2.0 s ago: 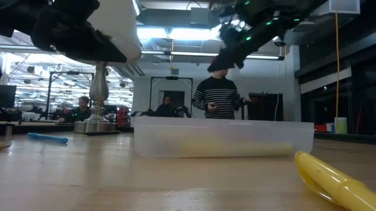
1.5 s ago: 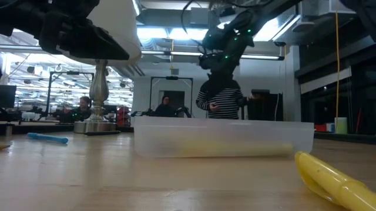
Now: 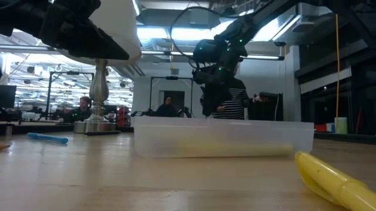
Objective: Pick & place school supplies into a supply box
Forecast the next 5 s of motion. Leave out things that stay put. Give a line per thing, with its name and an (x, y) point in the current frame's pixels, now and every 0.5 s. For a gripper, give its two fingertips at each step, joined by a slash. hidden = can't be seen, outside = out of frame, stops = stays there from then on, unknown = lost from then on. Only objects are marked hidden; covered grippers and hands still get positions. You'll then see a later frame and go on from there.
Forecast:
black pen: hidden hidden hidden hidden hidden hidden (212, 97) (217, 72) (224, 49) (233, 28) (239, 34)
robot's right gripper: (205, 114)/(207, 115) (203, 127)/(206, 128) (204, 137)/(207, 137) (208, 137)/(210, 136) (207, 137)/(208, 137) (207, 126)/(208, 126) (206, 92)/(206, 93) (213, 74)/(213, 75) (217, 43)/(216, 44) (229, 26)/(228, 27) (238, 28)/(237, 29)

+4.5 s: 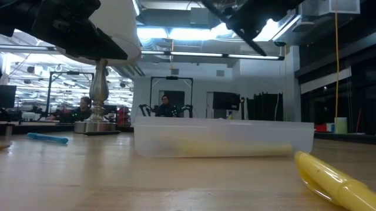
black pen: (233, 26) (240, 34) (234, 56) (231, 69) (224, 104) (223, 114) (223, 114) hidden hidden hidden hidden
robot's left gripper: (127, 56)/(127, 56) (127, 56)/(127, 56) (127, 56)/(127, 56) (127, 56)/(127, 56) (127, 56)/(127, 56) (127, 56)/(127, 56) (127, 56)/(127, 56) (125, 55)/(125, 54) (125, 54)/(125, 54) (117, 85)/(117, 85) (116, 104)/(116, 104)
robot's right gripper: (230, 24)/(229, 26) (238, 30)/(237, 32) (231, 58)/(229, 59) (228, 62)/(227, 63) (224, 106)/(223, 106) (221, 114)/(220, 115) (221, 115)/(220, 115) (219, 115)/(216, 115) (212, 61)/(209, 62) (208, 77)/(208, 77) (207, 79)/(207, 79)

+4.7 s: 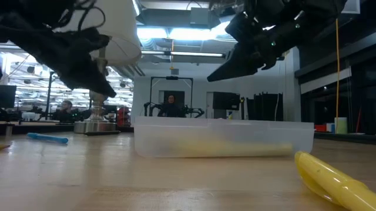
black pen: (102, 133) (102, 133) (102, 133) (102, 133) (102, 133) (102, 133) (102, 133) (101, 133) (102, 129) (110, 109) (121, 79)
robot's left gripper: (116, 95)/(116, 95) (115, 106)/(115, 106) (112, 113)/(113, 113) (104, 116)/(111, 116) (101, 118)/(109, 118) (96, 130)/(104, 131) (95, 134)/(101, 135) (91, 138)/(92, 138) (95, 130)/(96, 130) (105, 111)/(105, 111) (116, 84)/(116, 84)

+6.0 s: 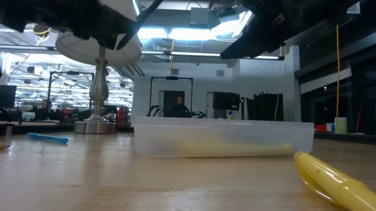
black pen: (142, 19) (180, 37) (209, 67) (214, 87) (211, 91) (212, 104) (216, 124) (221, 143) (225, 148) stops
robot's left gripper: (138, 28)/(138, 28) (166, 41)/(166, 40) (197, 71)/(197, 70) (196, 93)/(196, 92) (193, 95)/(193, 95) (187, 104)/(187, 104) (195, 98)/(195, 96) (188, 68)/(185, 64) (163, 34)/(163, 34) (168, 25)/(168, 25) (175, 7)/(175, 7)
robot's right gripper: (222, 57)/(222, 57) (238, 43)/(238, 43) (243, 31)/(243, 31) (242, 28)/(242, 28) (242, 28)/(242, 28) (243, 28)/(242, 29) (243, 28)/(242, 29) (246, 28)/(246, 28) (266, 24)/(266, 24) (324, 54)/(324, 54) outside

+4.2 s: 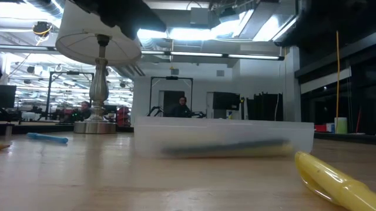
robot's left gripper: (165, 28)/(165, 28) (174, 12)/(174, 12) (174, 8)/(174, 8) stops
robot's right gripper: (282, 45)/(282, 45) (356, 60)/(356, 60) outside outside outside outside outside outside outside outside outside

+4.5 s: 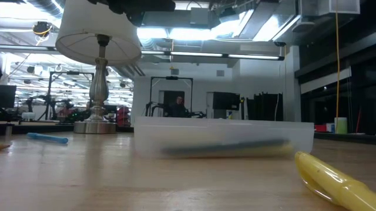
black pen: hidden hidden (368, 18) (345, 28) (304, 31) (268, 31) (246, 43) (239, 52) (228, 86) (222, 107) (222, 107)
robot's right gripper: outside outside outside (338, 31)/(336, 34) (296, 2)/(293, 5) (261, 25)/(259, 26) (238, 38)/(236, 38) (231, 44)/(228, 45) (214, 84)/(212, 84) (212, 103)/(210, 103) (213, 103)/(210, 103)

